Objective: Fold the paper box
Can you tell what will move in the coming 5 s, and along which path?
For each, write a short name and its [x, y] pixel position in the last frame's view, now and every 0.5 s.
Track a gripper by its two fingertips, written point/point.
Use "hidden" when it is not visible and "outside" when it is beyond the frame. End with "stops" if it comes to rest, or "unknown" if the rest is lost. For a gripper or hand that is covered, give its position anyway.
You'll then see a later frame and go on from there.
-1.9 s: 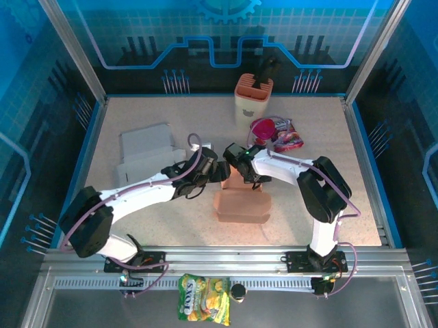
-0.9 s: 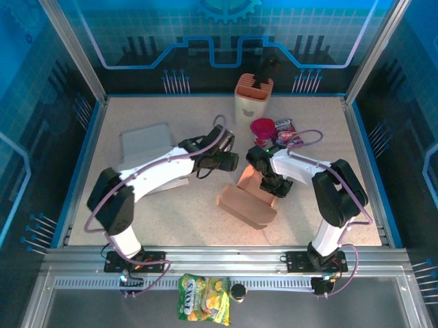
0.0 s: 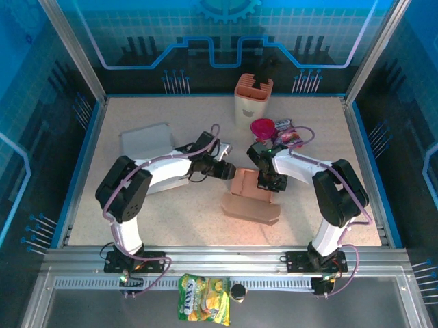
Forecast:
salmon-pink paper box: [251, 196] [253, 198] [251, 196] [249, 194] [248, 194] [248, 195] [246, 195] [245, 195] [243, 195] [239, 195] [237, 195]
robot's left gripper: [225, 172]/[234, 174] [226, 177]/[232, 177] [227, 177]/[232, 178] [227, 179]/[231, 179] [228, 179]/[231, 179] [228, 179]/[228, 179] [224, 178]/[224, 178] [219, 180]/[225, 181] [222, 178]/[222, 178] [217, 178]/[220, 178] [218, 175]/[218, 175]
robot's right gripper: [273, 189]/[274, 189] [271, 188]/[272, 188] [266, 181]/[267, 181] [265, 180]/[266, 180] [265, 180]/[266, 180] [265, 180]/[266, 180] [263, 180]/[264, 180] [262, 180]/[263, 180] [261, 180]/[262, 180] [258, 180]/[259, 180] [257, 179]/[258, 179]

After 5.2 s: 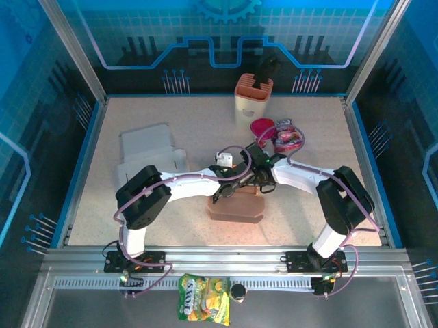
salmon-pink paper box: [237, 195] [237, 195] [238, 195] [237, 195] [235, 195] [238, 190] [246, 184] [249, 186] [252, 186] stops
robot's left gripper: [217, 176]/[217, 176] [209, 178]/[221, 179] [212, 183]/[218, 184] [215, 183]/[216, 183] [207, 174]/[227, 176] [203, 166]/[223, 167] [191, 182]/[205, 183] [211, 202]/[222, 204] [218, 200]/[230, 201] [227, 191]/[241, 192] [228, 190]/[242, 192]
robot's right gripper: [257, 179]/[258, 179] [256, 180]/[257, 180] [256, 180]/[258, 180] [256, 181]/[257, 181] [256, 182]/[257, 182] [261, 192]/[262, 192] [269, 200]/[269, 201] [263, 202]/[267, 213] [267, 169]/[278, 184] [240, 166]/[255, 169] [240, 173]/[249, 173]

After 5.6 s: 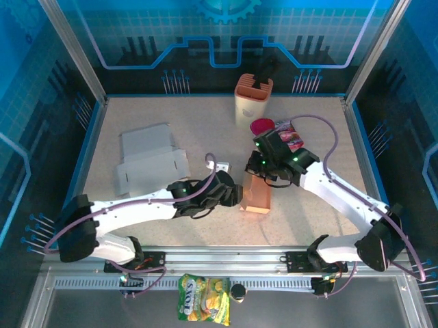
salmon-pink paper box: [256, 190] [267, 196] [272, 200] [271, 198] [267, 196] [259, 192] [249, 189] [233, 190] [230, 191] [231, 189] [231, 187]
robot's left gripper: [223, 188]/[239, 191] [211, 192]/[227, 195] [223, 192]/[239, 203] [243, 185]/[253, 195] [245, 187]/[248, 191] [245, 187]/[245, 187] [220, 179]/[220, 180] [211, 177]/[212, 177] [210, 174]/[210, 174] stops
robot's right gripper: [251, 167]/[251, 167] [276, 169]/[276, 169] [279, 173]/[279, 173] [277, 171]/[278, 172] [276, 171]/[276, 172] [275, 169]/[277, 174] [269, 146]/[282, 152] [256, 164]/[267, 162] [259, 169]/[272, 165] [253, 184]/[263, 179] [255, 179]/[256, 179]

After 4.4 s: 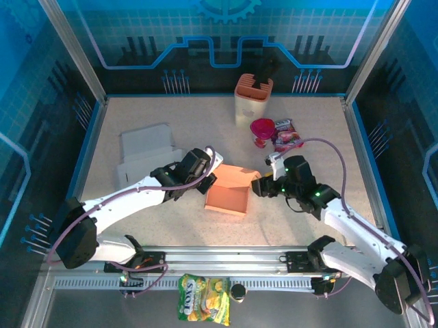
salmon-pink paper box: [231, 189] [231, 187] [232, 180] [234, 176] [234, 174] [236, 178] [238, 179] [239, 181] stops
robot's left gripper: [210, 173]/[210, 173] [210, 173]/[210, 173] [211, 169]/[211, 169] [213, 164]/[213, 164] [214, 163]/[215, 163] [216, 168]/[216, 168] [217, 169]/[217, 169] [220, 173]/[220, 173] stops
robot's right gripper: [253, 182]/[265, 177] [255, 180]/[258, 179] [255, 172]/[255, 172] [253, 164]/[254, 164] [253, 164]/[253, 164] [254, 167]/[254, 167] [255, 168]/[255, 168] [250, 175]/[262, 174] [260, 181]/[271, 186] [248, 170]/[254, 182] [242, 166]/[245, 175]

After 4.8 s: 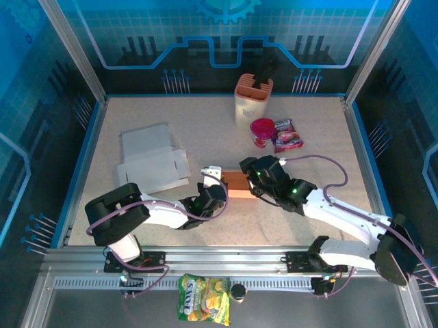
robot's left gripper: [220, 176]/[220, 176] [220, 176]/[220, 176] [216, 181]/[220, 182] [203, 185]/[219, 187] [201, 185]/[218, 184] [204, 197]/[219, 196] [211, 195]/[225, 194] [217, 190]/[228, 188] [220, 191]/[228, 190] [221, 191]/[224, 191] [218, 189]/[220, 189]
robot's right gripper: [243, 164]/[247, 177] [242, 170]/[243, 173] [243, 177]/[243, 177] [245, 182]/[245, 182] [247, 188]/[247, 189] [250, 199]/[250, 199] [250, 199]/[256, 209] [268, 184]/[282, 197] [260, 182]/[275, 190] [254, 183]/[268, 190] [245, 184]/[256, 189]

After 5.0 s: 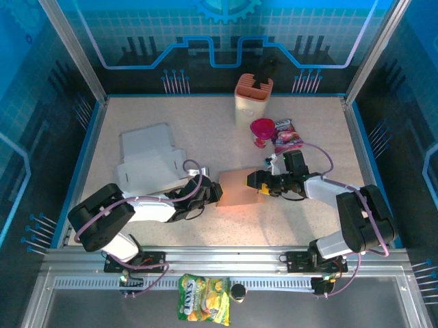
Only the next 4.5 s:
salmon-pink paper box: [238, 187] [240, 183] [243, 179] [250, 177] [249, 180] [248, 184] [244, 190] [239, 195] stops
robot's left gripper: [218, 189]/[220, 189] [216, 189]/[219, 188] [218, 185]/[231, 191] [231, 181]/[241, 201] [234, 178]/[241, 193] [239, 184]/[242, 193] [237, 190]/[240, 198] [232, 198]/[235, 207] [229, 195]/[233, 206] [230, 194]/[234, 205]
robot's right gripper: [245, 184]/[257, 189] [245, 181]/[251, 185] [250, 174]/[254, 179] [257, 173]/[261, 180] [257, 177]/[260, 185] [260, 173]/[263, 188] [281, 173]/[285, 187] [269, 202]/[276, 215] [257, 194]/[265, 208] [253, 194]/[260, 205]

